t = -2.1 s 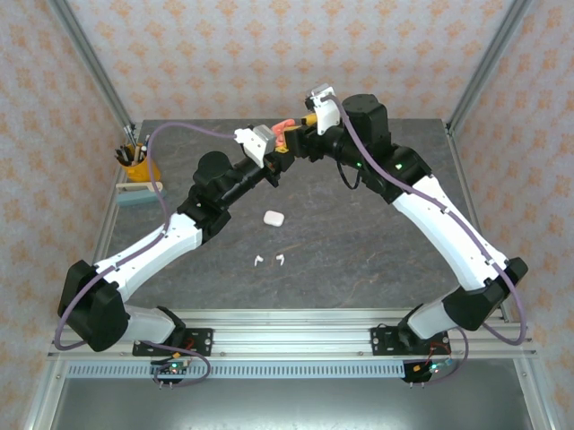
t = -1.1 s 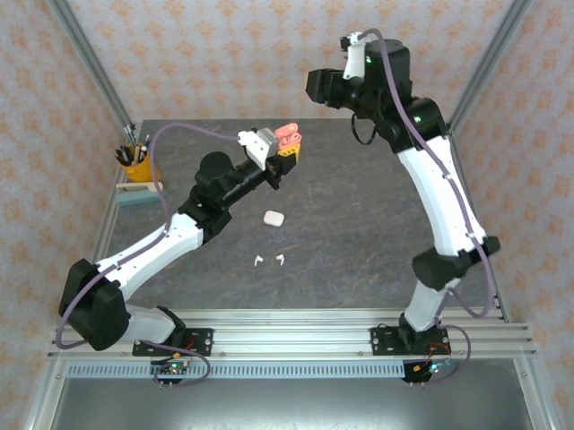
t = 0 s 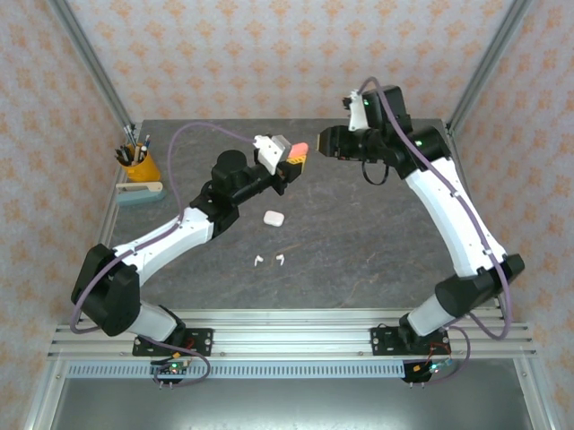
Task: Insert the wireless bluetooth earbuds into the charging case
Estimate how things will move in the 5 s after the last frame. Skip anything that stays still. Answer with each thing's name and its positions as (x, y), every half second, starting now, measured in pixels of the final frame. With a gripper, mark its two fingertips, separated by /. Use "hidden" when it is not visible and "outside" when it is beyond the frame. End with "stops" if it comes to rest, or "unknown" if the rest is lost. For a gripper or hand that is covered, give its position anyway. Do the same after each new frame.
pink earbud case: (298, 151) (310, 150) (321, 152) hidden (318, 172) (319, 172) (319, 171) hidden (319, 171) stops
robot's left gripper: (299, 151)/(304, 157) (310, 152)/(315, 156) (330, 162)/(336, 162) (330, 173)/(335, 172) (317, 175)/(326, 171) (289, 164)/(314, 154) (243, 127)/(275, 121) (192, 149)/(225, 138) (179, 164)/(212, 150) stops
robot's right gripper: (321, 143)/(334, 145) (346, 172)/(359, 176) (363, 171)/(375, 177) (363, 172)/(375, 178) (363, 172)/(376, 178) (361, 173)/(376, 181) (334, 179)/(353, 187) (282, 195)/(305, 202) (269, 207)/(292, 213) (265, 214)/(287, 219) (265, 217)/(286, 220)

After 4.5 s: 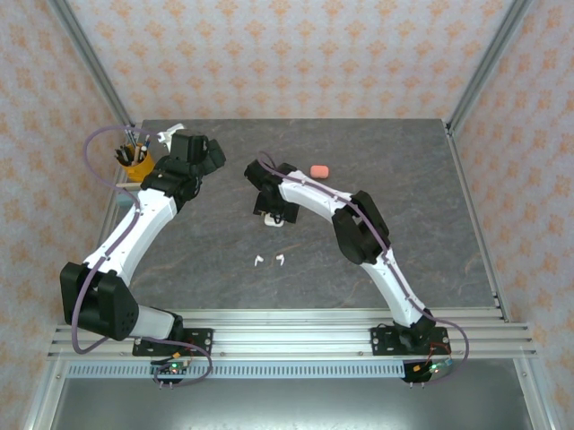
white earbud case: (274, 219) (274, 219) (279, 219) (292, 219) (323, 222) (335, 215) (337, 209) (327, 204) (317, 198) (309, 196) (305, 197)
robot's left gripper: (180, 165)/(211, 149) (183, 165)/(213, 150) (184, 166)/(215, 150) (190, 168)/(220, 153) (220, 174)/(247, 162) (263, 189)/(287, 181) (294, 199)/(312, 192) (310, 208)/(324, 203) (309, 199)/(325, 194) (260, 169)/(282, 159) (253, 176)/(276, 166)
robot's right gripper: (265, 214)/(287, 219) (265, 217)/(286, 220) (266, 219)/(285, 220) (281, 218)/(297, 220) (318, 217)/(333, 223) (331, 209)/(344, 218) (334, 202)/(345, 213) (332, 198)/(341, 210) (329, 196)/(343, 210) (310, 176)/(330, 182) (301, 189)/(320, 192)

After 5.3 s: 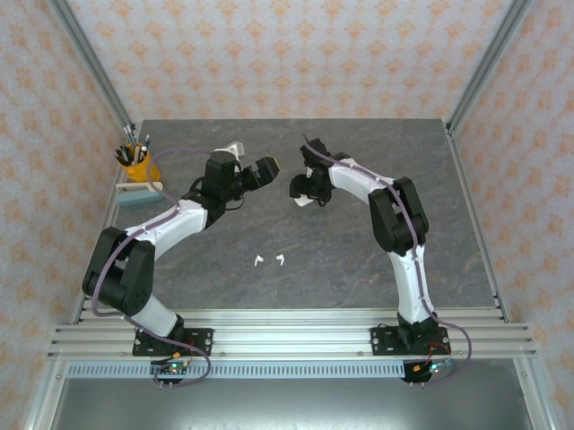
white earbud case: (303, 198) (301, 199) (302, 200) (308, 204) (328, 222) (336, 234) (336, 234) (335, 234) (336, 234) (336, 232) (333, 222)
robot's left gripper: (252, 176)/(275, 165) (248, 174)/(270, 163) (247, 174)/(270, 163) (247, 174)/(270, 163) (248, 174)/(270, 163) (249, 174)/(271, 163) (250, 173)/(272, 162) (250, 174)/(272, 163) (252, 176)/(274, 165) (272, 196)/(294, 188) (288, 211)/(308, 204)
robot's right gripper: (295, 195)/(314, 197) (290, 195)/(312, 194) (294, 201)/(314, 196) (297, 201)/(313, 198) (326, 222)/(342, 224) (327, 228)/(348, 235) (325, 231)/(347, 236) (327, 231)/(347, 238) (329, 231)/(347, 238) (331, 229)/(346, 237) (327, 215)/(339, 226)

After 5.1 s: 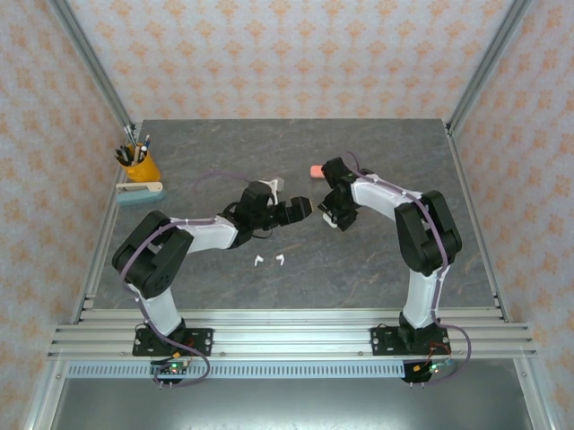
white earbud case: (332, 219) (332, 216) (331, 214) (331, 212) (330, 210) (329, 209) (322, 201) (311, 178) (310, 184) (307, 178) (307, 176)
robot's left gripper: (291, 213)/(311, 207) (303, 219)/(319, 214) (314, 219)/(327, 214) (321, 216)/(331, 212) (324, 211)/(332, 207) (329, 207)/(332, 205) (321, 203)/(325, 202) (310, 181)/(313, 181) (310, 185)/(313, 186) (305, 181)/(308, 181) (305, 177)/(308, 178)
robot's right gripper: (327, 214)/(339, 225) (328, 210)/(339, 222) (327, 208)/(337, 220) (328, 206)/(337, 218) (325, 202)/(333, 215) (325, 199)/(333, 213) (346, 169)/(356, 189) (334, 165)/(345, 177) (314, 174)/(324, 182) (318, 184)/(326, 191) (323, 175)/(331, 182)

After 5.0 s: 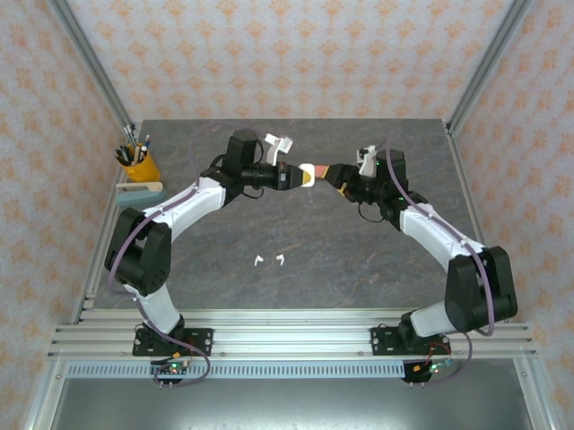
white earbud case: (307, 176) (305, 174) (304, 173) (304, 172) (305, 170) (306, 168) (305, 166) (304, 164) (304, 156) (300, 159) (293, 184)
robot's left gripper: (305, 177)/(308, 178) (305, 178)/(309, 178) (303, 179)/(306, 179) (303, 174)/(306, 174) (304, 173)/(307, 173) (306, 169)/(308, 169) (305, 168)/(307, 168) (304, 166)/(307, 165) (299, 169)/(308, 168) (270, 154)/(282, 157) (276, 186)/(282, 186)
robot's right gripper: (323, 175)/(331, 182) (311, 168)/(319, 175) (312, 174)/(320, 181) (324, 181)/(331, 188) (318, 173)/(323, 178) (313, 175)/(318, 179) (310, 170)/(314, 173) (310, 170)/(310, 170) (310, 164)/(310, 164) (309, 164)/(309, 164) (304, 185)/(304, 185)

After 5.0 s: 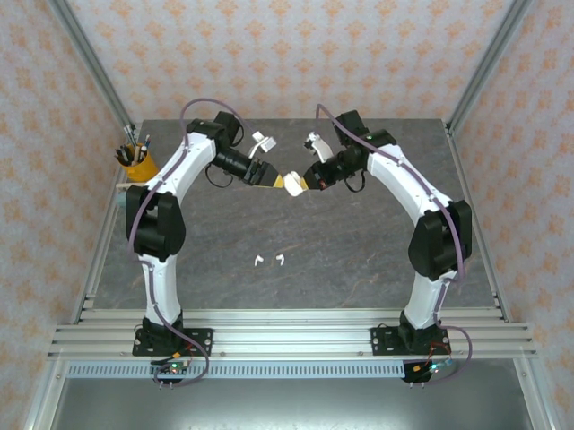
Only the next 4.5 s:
white earbud case: (293, 184) (289, 187) (285, 190) (285, 190) (285, 185) (283, 166) (305, 167) hidden (206, 156) (198, 163)
robot's left gripper: (276, 186)/(283, 186) (281, 191)/(282, 190) (283, 193)/(283, 193) (286, 196)/(286, 196) (286, 196)/(286, 196) (280, 170)/(279, 170) (306, 175)/(310, 177) (275, 135)/(281, 136) (233, 148)/(240, 148) (196, 167)/(203, 166)
robot's right gripper: (304, 185)/(304, 185) (297, 193)/(297, 193) (293, 191)/(293, 191) (293, 191)/(293, 191) (293, 190)/(299, 187) (322, 176)/(334, 176) (340, 176)/(353, 180) (337, 201)/(350, 206) (290, 215)/(308, 218) (259, 237)/(280, 241)

